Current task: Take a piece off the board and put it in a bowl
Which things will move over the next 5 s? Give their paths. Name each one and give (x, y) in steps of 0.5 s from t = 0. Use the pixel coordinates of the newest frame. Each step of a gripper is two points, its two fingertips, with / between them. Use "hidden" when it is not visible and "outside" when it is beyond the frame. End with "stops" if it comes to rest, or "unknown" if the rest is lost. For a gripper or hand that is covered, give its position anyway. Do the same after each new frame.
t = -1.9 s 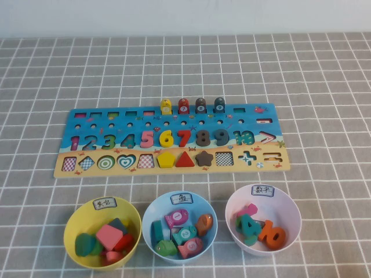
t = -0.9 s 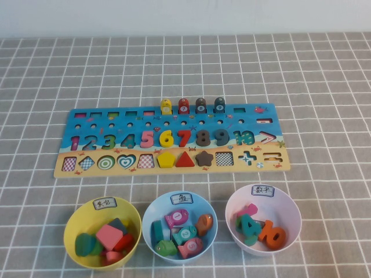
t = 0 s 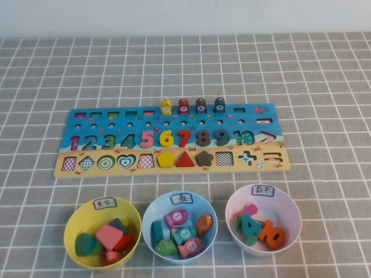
robot's right gripper: outside (368, 200)/(368, 200) (288, 163)/(288, 163) (248, 146)/(248, 146) (235, 133)/(235, 133) (225, 142)/(226, 122) (225, 146)/(225, 125) (217, 140)/(226, 122) (205, 121)/(228, 119) (217, 131)/(241, 128) (211, 134)/(234, 133)

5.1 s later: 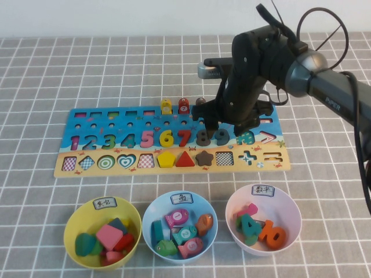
dark blue number 9 piece: (222, 137) (222, 137) (222, 137) (222, 137) (222, 137) (222, 137) (224, 133) (226, 120) hidden hidden hidden
robot's right gripper: (210, 135)/(234, 134) (213, 135)/(235, 134) (215, 138)/(234, 137) (217, 138)/(232, 137) (215, 140)/(230, 139) (217, 140)/(229, 139) (219, 131)/(231, 130) (224, 128)/(237, 125) (266, 175)/(281, 172) (276, 226)/(291, 223) (270, 223)/(285, 220)

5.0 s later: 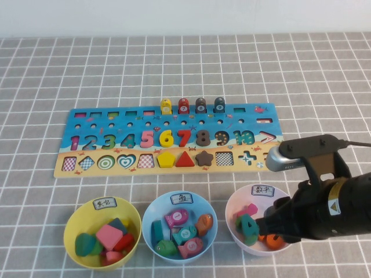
robot's right gripper: (270, 223)/(285, 220) (264, 221)/(278, 218) (260, 227)/(274, 224) (257, 230)/(276, 225) (264, 217)/(274, 214) (319, 236)/(320, 236) (343, 218)/(344, 217) outside outside outside outside

